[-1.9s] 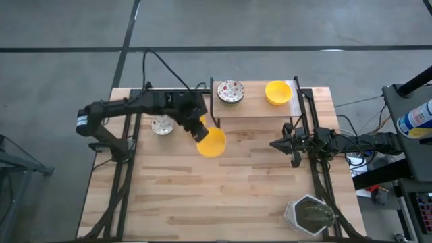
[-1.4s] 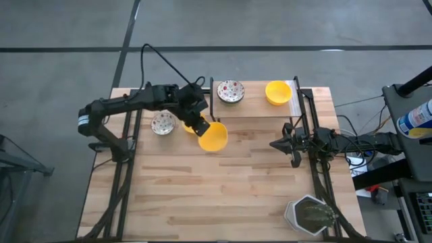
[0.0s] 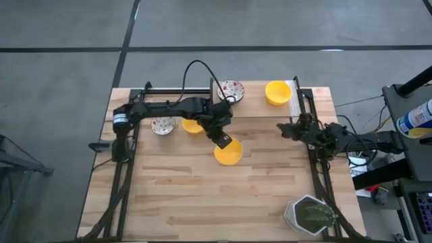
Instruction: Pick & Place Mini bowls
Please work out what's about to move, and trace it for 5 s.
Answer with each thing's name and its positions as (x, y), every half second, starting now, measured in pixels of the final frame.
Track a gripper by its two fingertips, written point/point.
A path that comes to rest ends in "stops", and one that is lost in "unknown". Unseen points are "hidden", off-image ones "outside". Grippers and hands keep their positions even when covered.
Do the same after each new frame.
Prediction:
yellow mini bowl: (228, 151) (231, 153) (234, 154) (230, 155) (226, 158) (227, 157) (229, 160) (231, 162) (236, 161) (242, 157) (252, 142)
robot's left gripper: (224, 142)/(224, 142) (228, 143)/(228, 143) (229, 144)/(229, 144) (225, 144)/(225, 144) (225, 145)/(225, 145) (226, 144)/(226, 144) (228, 147)/(228, 147) (229, 147)/(229, 148) (228, 145)/(229, 151) (222, 130)/(224, 137) (215, 126)/(217, 133)
robot's right gripper: (276, 125)/(276, 125) (263, 141)/(263, 141) (251, 148)/(255, 147) (244, 150)/(249, 148) (241, 154)/(245, 152) (239, 157)/(243, 155) (240, 158)/(242, 156) (242, 158)/(242, 158) (242, 158)/(242, 158) (249, 157)/(249, 157) (263, 137)/(263, 137)

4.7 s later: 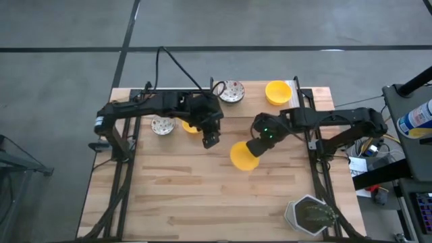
yellow mini bowl: (244, 156) (258, 133) (271, 109) (277, 97) (278, 93) (279, 88) (279, 88) (279, 90) stops
robot's left gripper: (219, 126)/(221, 133) (214, 127)/(216, 134) (212, 132)/(214, 138) stops
robot's right gripper: (253, 151)/(253, 151) (272, 127)/(272, 127) (285, 105)/(285, 105) (289, 84)/(289, 84) (290, 85)/(290, 85) (291, 84)/(291, 84) (291, 86)/(291, 86) (290, 85)/(295, 85) (291, 84)/(291, 84) (292, 89)/(292, 89) (292, 85)/(292, 85)

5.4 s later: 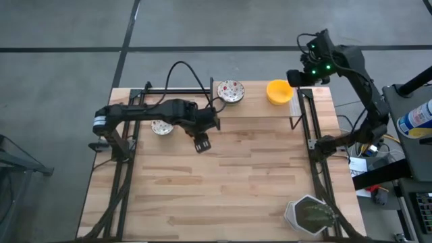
yellow mini bowl: hidden (194, 122) (194, 122) (193, 123) (193, 123) (194, 127) (197, 134) (200, 142) (202, 146) (197, 141) (195, 142)
robot's left gripper: (204, 131)/(207, 138) (196, 129)/(198, 135) (197, 126)/(199, 132) (192, 130)/(194, 136) (192, 129)/(194, 134) (193, 135)/(193, 135) (195, 140)/(195, 141) (194, 143)/(194, 143) (191, 149)/(191, 149) (198, 145)/(198, 145) (198, 153)/(198, 153)
robot's right gripper: (293, 85)/(293, 85) (288, 80)/(288, 80) (283, 75)/(284, 75) (278, 78)/(278, 77) (277, 78)/(277, 77) (277, 78)/(277, 77) (277, 80)/(277, 79) (263, 106)/(262, 102) (242, 136)/(237, 130) (219, 145)/(221, 143) (211, 149)/(215, 148)

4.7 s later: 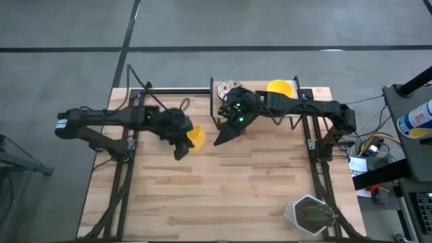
yellow mini bowl: (193, 138) (197, 144) (201, 151) (205, 149) (208, 148) (209, 149) (214, 149) (224, 145) (252, 111) (275, 87) (280, 85)
robot's left gripper: (195, 145)/(195, 145) (197, 158)/(197, 158) (202, 162)/(202, 162) (206, 162)/(206, 162) (208, 162)/(208, 162) (210, 160)/(210, 163) (210, 150)/(210, 158) (197, 137)/(198, 146) stops
robot's right gripper: (215, 145)/(218, 143) (210, 145)/(214, 144) (211, 144)/(215, 143) (214, 146)/(219, 145) (216, 146)/(218, 145) (217, 147)/(217, 147) (219, 148)/(219, 148) (231, 145)/(231, 145) (261, 111)/(261, 111) (285, 89)/(285, 89) (291, 86)/(291, 86)

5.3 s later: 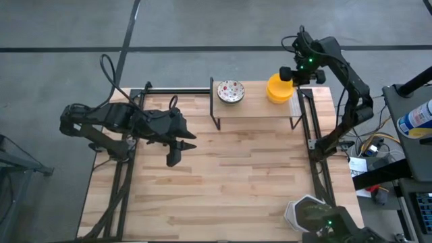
white patterned mini bowl: hidden hidden hidden hidden hidden hidden hidden hidden (185, 106) (208, 89) (224, 85)
robot's left gripper: (196, 137)/(196, 145) (196, 137)/(196, 145) (186, 132)/(188, 139) (172, 130)/(174, 136) (168, 132)/(171, 137) (168, 132)/(171, 137) (170, 135)/(170, 136) (177, 132)/(177, 132) (190, 113)/(190, 113) (212, 99)/(212, 99) (224, 94)/(224, 94)
robot's right gripper: (293, 86)/(293, 86) (291, 87)/(296, 87) (294, 86)/(300, 86) (291, 84)/(295, 85) (285, 83)/(289, 83) (285, 82)/(289, 82) (285, 82)/(288, 82) (284, 83)/(288, 83) (284, 84)/(288, 84) (283, 89)/(285, 88) (281, 97)/(283, 97)

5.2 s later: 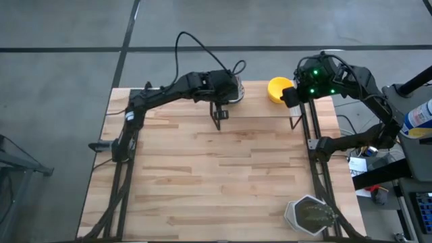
robot's left gripper: (228, 95)/(228, 95) (231, 97)/(231, 97) (229, 98)/(229, 99) (229, 99)/(229, 102) (227, 96)/(228, 100) (229, 97)/(230, 99) (233, 115)/(233, 115) (221, 119)/(221, 119) (195, 126)/(195, 126) (186, 134)/(186, 134) (177, 134)/(177, 134)
robot's right gripper: (281, 99)/(283, 98) (280, 100)/(282, 99) (280, 100)/(282, 99) (280, 100)/(282, 99) (280, 100)/(282, 99) (279, 104)/(280, 103) (259, 115)/(259, 115) (264, 122)/(264, 122) (267, 132)/(267, 132) (268, 141)/(268, 141) (277, 142)/(277, 142)

